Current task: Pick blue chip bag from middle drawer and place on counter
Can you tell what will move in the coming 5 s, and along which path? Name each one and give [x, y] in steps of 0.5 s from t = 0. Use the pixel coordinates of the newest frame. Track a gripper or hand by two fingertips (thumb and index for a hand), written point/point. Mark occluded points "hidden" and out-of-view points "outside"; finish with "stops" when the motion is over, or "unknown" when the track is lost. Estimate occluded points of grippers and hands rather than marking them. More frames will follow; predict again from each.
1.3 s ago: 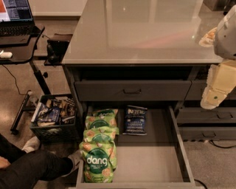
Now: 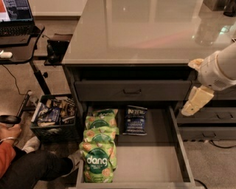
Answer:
robot gripper: [184, 113]/[189, 64] [178, 113]/[184, 67] [170, 118]/[178, 75] [161, 125]/[172, 87] [155, 130]/[166, 96] [150, 133]/[161, 101] [147, 133]/[158, 102] [143, 133]/[154, 104] [139, 134]/[148, 106] [136, 133]/[144, 107] [133, 133]/[140, 108]
human hand: [3, 123]/[18, 123] outside outside [3, 122]/[16, 116] outside outside outside [2, 122]/[12, 116] [2, 123]/[10, 117] [2, 123]/[12, 116] [3, 124]/[13, 117]

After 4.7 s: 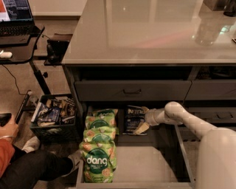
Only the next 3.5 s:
blue chip bag: [135, 120] [135, 120] [135, 120] [135, 119] [135, 119] [135, 119] [137, 121] [140, 124]
robot gripper: [135, 133]/[142, 107] [133, 133]/[139, 108] [132, 131]/[137, 110] [132, 127]/[135, 114] [132, 124]/[134, 115] [132, 124]/[134, 116] [133, 125]/[135, 118] [137, 128]/[139, 121]
human hand: [2, 123]/[13, 116] [3, 124]/[14, 117] [3, 124]/[13, 117] [3, 123]/[13, 116] [3, 122]/[18, 119] [1, 122]/[10, 119] outside outside

